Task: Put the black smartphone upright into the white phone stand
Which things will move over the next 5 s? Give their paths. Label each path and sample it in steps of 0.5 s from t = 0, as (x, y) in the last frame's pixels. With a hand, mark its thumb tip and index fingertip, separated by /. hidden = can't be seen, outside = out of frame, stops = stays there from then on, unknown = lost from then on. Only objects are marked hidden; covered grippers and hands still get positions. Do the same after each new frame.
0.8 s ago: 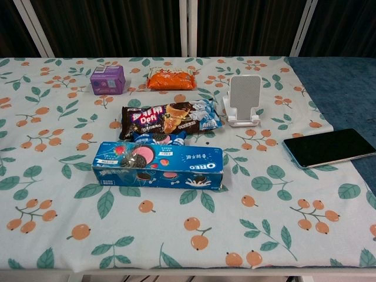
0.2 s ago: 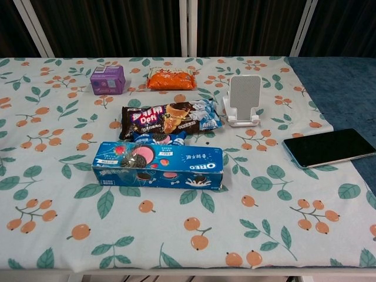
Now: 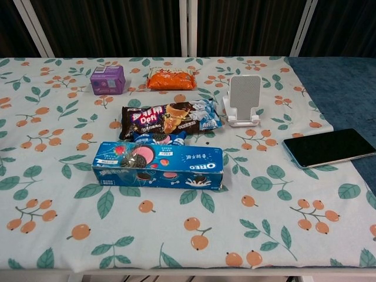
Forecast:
black smartphone: (329, 147) (329, 147) (329, 147) (329, 147) (329, 147) (329, 147) (325, 146) (321, 143) (318, 135) (328, 51) (292, 46)
five-fingered robot hand: outside outside (363, 161)/(321, 106) (350, 166)/(311, 114) (344, 166)/(310, 115) (341, 164)/(313, 113) (337, 162)/(318, 109) (334, 158)/(329, 102) (334, 150)/(334, 89) (350, 66)/(334, 3) (318, 42)/(276, 0)

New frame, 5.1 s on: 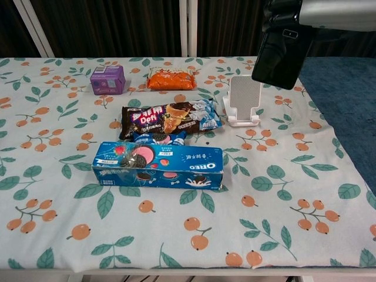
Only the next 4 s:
black smartphone: (285, 45) (273, 55) (258, 65) (251, 67) (249, 72) (248, 77) stops
five-fingered robot hand: (311, 38)/(264, 0) (291, 50)/(234, 6) (275, 58)/(214, 29) (268, 61)/(208, 35) (267, 67)/(207, 41) (266, 71)/(207, 47) (264, 72)/(206, 47) (271, 73)/(209, 46) (309, 64)/(257, 21)

